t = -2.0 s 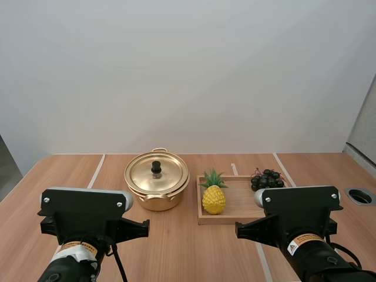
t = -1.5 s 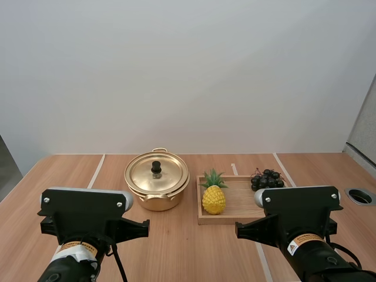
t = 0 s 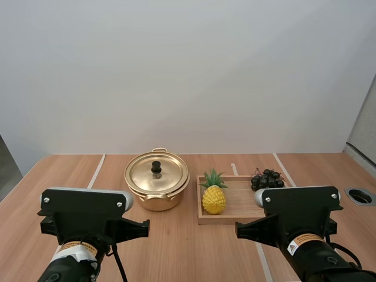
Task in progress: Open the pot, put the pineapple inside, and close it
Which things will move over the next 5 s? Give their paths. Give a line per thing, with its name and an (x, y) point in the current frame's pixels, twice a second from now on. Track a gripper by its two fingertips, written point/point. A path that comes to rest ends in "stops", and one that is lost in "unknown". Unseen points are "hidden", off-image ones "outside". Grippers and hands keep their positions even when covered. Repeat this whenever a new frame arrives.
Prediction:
robot's left gripper: (111, 200)/(111, 200) (111, 200)/(111, 200) (111, 200)/(111, 200) (111, 200)/(111, 200) (111, 200)/(111, 200) (111, 200)/(111, 200) (110, 200)/(110, 200) (82, 182)/(121, 179) (61, 140)/(108, 149) (56, 73)/(107, 83) (134, 127)/(160, 141)
robot's right gripper: (270, 209)/(270, 209) (270, 209)/(270, 209) (270, 209)/(270, 209) (270, 209)/(270, 209) (270, 209)/(270, 209) (269, 209)/(269, 209) (266, 209)/(266, 209) (252, 208)/(286, 211) (279, 184)/(317, 172) (303, 101)/(355, 92) (298, 132)/(344, 123)

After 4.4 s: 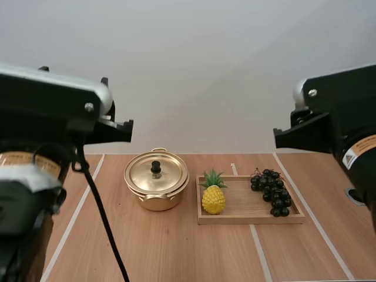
gold pot lid with black knob: (156, 173) (156, 173) (156, 173) (156, 173) (156, 173) (156, 170) (155, 159) hidden hidden hidden hidden
robot's left gripper: (48, 74)/(104, 84) (116, 105)/(147, 119) (149, 154)/(171, 164) (150, 149)/(170, 159) (150, 161)/(168, 171) (154, 164)/(162, 168) (155, 147)/(163, 151) outside outside outside outside
robot's right gripper: (300, 106)/(352, 97) (299, 128)/(345, 118) (298, 135)/(345, 126) (298, 143)/(344, 135) (299, 145)/(346, 139) (300, 145)/(347, 139) (301, 145)/(348, 138) (298, 143)/(345, 137) (255, 142)/(294, 140) (221, 170)/(250, 172) (212, 184)/(237, 185)

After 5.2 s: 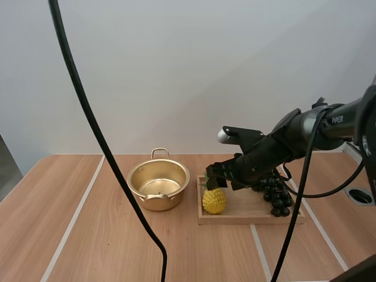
yellow toy pineapple: (214, 194) (214, 194) (213, 194) (212, 195) (210, 150) (220, 84) (272, 9) (263, 41) (196, 75) (164, 132) (163, 161)
robot's right gripper: (209, 186)/(234, 186) (204, 192)/(227, 193) (201, 196)/(223, 194) (202, 201)/(222, 198) (200, 171)/(220, 168) (199, 87)/(222, 84) outside (261, 40)/(295, 39) (172, 82)/(195, 74) (153, 149)/(170, 139) (155, 172)/(171, 162)

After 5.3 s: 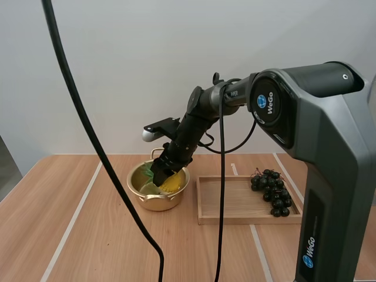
gold pot lid with black knob: hidden hidden hidden hidden hidden (131, 30) (143, 99) (154, 161) (155, 174) stops
robot's left gripper: outside outside outside outside outside (130, 29)/(142, 37) (139, 83)/(150, 89) (153, 151)/(161, 155) (155, 165)/(162, 169) (157, 167)/(165, 172) (150, 119)/(171, 130)
robot's right gripper: (156, 183)/(172, 173) (156, 192)/(171, 183) (147, 173)/(164, 163) (165, 128)/(185, 113) (225, 54)/(255, 42) outside outside (290, 4)/outside (289, 8)/outside (287, 14)/outside (285, 17)/(330, 1)

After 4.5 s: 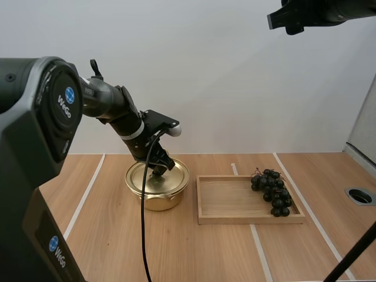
robot's left gripper: (157, 167)/(165, 172) (150, 119)/(171, 130) outside (35, 15)/(94, 22) (77, 127)/(121, 131) (101, 180)/(138, 185) (92, 195)/(129, 197) (90, 195)/(128, 198) (90, 195)/(128, 198) (99, 199)/(124, 199) (111, 197)/(111, 197)
robot's right gripper: (287, 14)/outside (285, 17)/(330, 1) (283, 15)/(326, 14) (281, 59)/(321, 62) (248, 88)/(285, 84) (262, 141)/(297, 138) (258, 149)/(293, 146) (248, 168)/(282, 165) (260, 183)/(297, 182) (252, 208)/(287, 209) (258, 208)/(295, 207)

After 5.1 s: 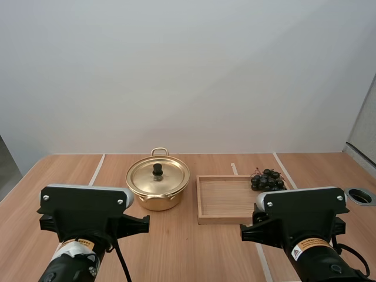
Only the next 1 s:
robot's right gripper: (259, 209)/(295, 206) (274, 208)/(274, 208) (274, 209)/(274, 209)

